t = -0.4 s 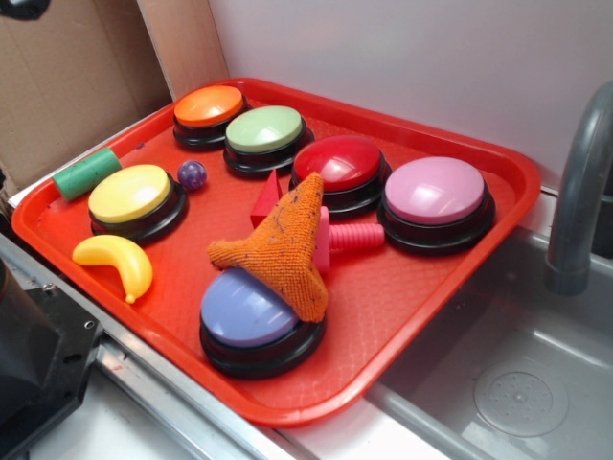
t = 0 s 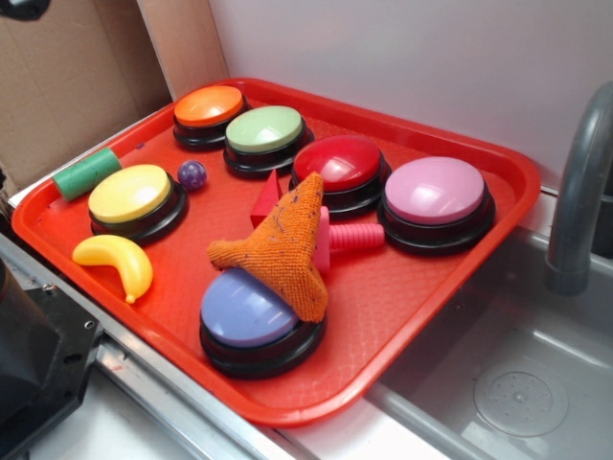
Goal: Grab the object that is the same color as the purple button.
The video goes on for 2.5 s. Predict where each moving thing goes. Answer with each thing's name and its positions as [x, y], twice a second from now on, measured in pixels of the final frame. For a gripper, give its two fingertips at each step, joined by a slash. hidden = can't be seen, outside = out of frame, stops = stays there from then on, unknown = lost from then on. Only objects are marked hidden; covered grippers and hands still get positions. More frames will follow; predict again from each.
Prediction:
robot's right gripper: outside/[37, 26] [66, 43]/[112, 58] [129, 91]/[175, 108] [161, 132]/[200, 155] [177, 157]/[212, 181] [185, 179]/[218, 201]

